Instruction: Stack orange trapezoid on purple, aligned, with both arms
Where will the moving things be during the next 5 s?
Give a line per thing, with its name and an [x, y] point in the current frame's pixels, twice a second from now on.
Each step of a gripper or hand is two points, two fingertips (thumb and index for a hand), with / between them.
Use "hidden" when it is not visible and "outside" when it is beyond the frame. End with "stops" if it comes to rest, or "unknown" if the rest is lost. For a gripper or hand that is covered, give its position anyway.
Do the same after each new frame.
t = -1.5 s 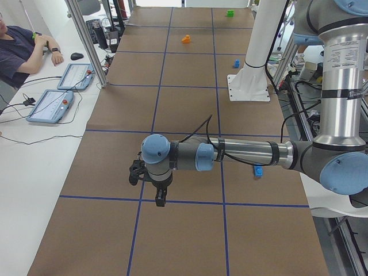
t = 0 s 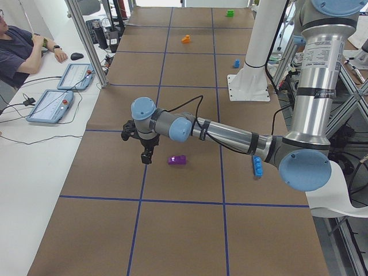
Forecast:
purple trapezoid block: [177, 160] [177, 160] [177, 160] [177, 160] [177, 159] [174, 149] [171, 139] [167, 119] [165, 101] [165, 92] [166, 82]
hand on the left: [36, 34]/[43, 39] [38, 35]/[45, 39] [41, 36]/[47, 40] [40, 37]/[47, 40] [40, 37]/[46, 40] [40, 37]/[46, 40] [40, 36]/[46, 40] [40, 37]/[47, 40] [41, 37]/[48, 40] [43, 38]/[50, 40] [44, 38]/[52, 40]
robot's left gripper: [149, 163]/[156, 147] [165, 158]/[167, 143] [177, 161]/[177, 147] [180, 164]/[180, 150] [181, 166]/[181, 153] [182, 163]/[182, 158] [179, 149]/[180, 144] [169, 123]/[171, 118] [167, 96]/[170, 93] [168, 87]/[170, 84] [169, 86]/[171, 84]

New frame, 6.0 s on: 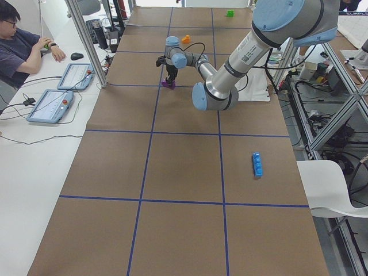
orange trapezoid block: [186, 39] hidden hidden hidden hidden hidden hidden hidden hidden hidden [177, 40]
robot's left gripper: [171, 87]/[173, 84] [167, 86]/[172, 79] [159, 77]/[164, 68] [160, 70]/[165, 62] [160, 75]/[165, 66] [161, 78]/[166, 69] [161, 78]/[166, 70] [161, 78]/[166, 69] [161, 78]/[166, 69] [163, 82]/[168, 73] [159, 94]/[165, 85]
robot's right gripper: [178, 4]/[180, 2] [178, 5]/[180, 3] [178, 12]/[180, 8] [181, 26]/[182, 22] [185, 36]/[185, 31] [186, 40]/[186, 34] [187, 42]/[187, 37] [188, 42]/[188, 38] [189, 42]/[189, 40] [187, 40]/[188, 38] [179, 41]/[180, 40]

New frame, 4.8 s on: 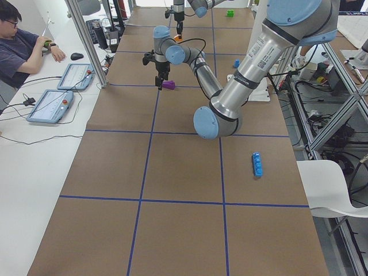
orange trapezoid block: [178, 39] [174, 48] [170, 60] hidden hidden hidden hidden hidden hidden hidden hidden
robot's left gripper: [161, 89]/[167, 80] [155, 107]/[162, 98] [150, 124]/[160, 114] [150, 129]/[160, 118] stops
robot's right gripper: [182, 40]/[182, 38] [175, 52]/[177, 50] [172, 69]/[175, 66] [172, 76]/[174, 73] [171, 80]/[174, 77] [172, 81]/[174, 78] [172, 81]/[174, 79] [171, 82]/[173, 80] stops

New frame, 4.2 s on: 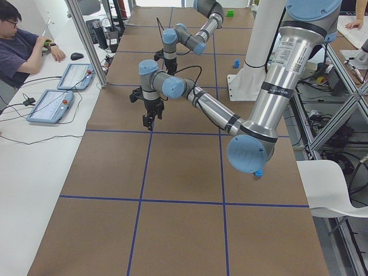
robot's left gripper: [151, 130]/[160, 119] [151, 130]/[160, 119] [151, 130]/[160, 119] [151, 130]/[160, 119] [149, 135]/[159, 124] [143, 156]/[153, 142] [145, 166]/[154, 150] [153, 188]/[160, 169] [156, 204]/[163, 183] stops
robot's right gripper: [171, 83]/[173, 80] [171, 83]/[173, 81] [170, 85]/[172, 82] [167, 84]/[172, 77] [164, 63]/[169, 58] [165, 38]/[167, 32] [170, 18]/[171, 13] [175, 11]/[176, 6] [179, 6]/[179, 2] [182, 4]/[182, 0] [184, 4]/[184, 0]

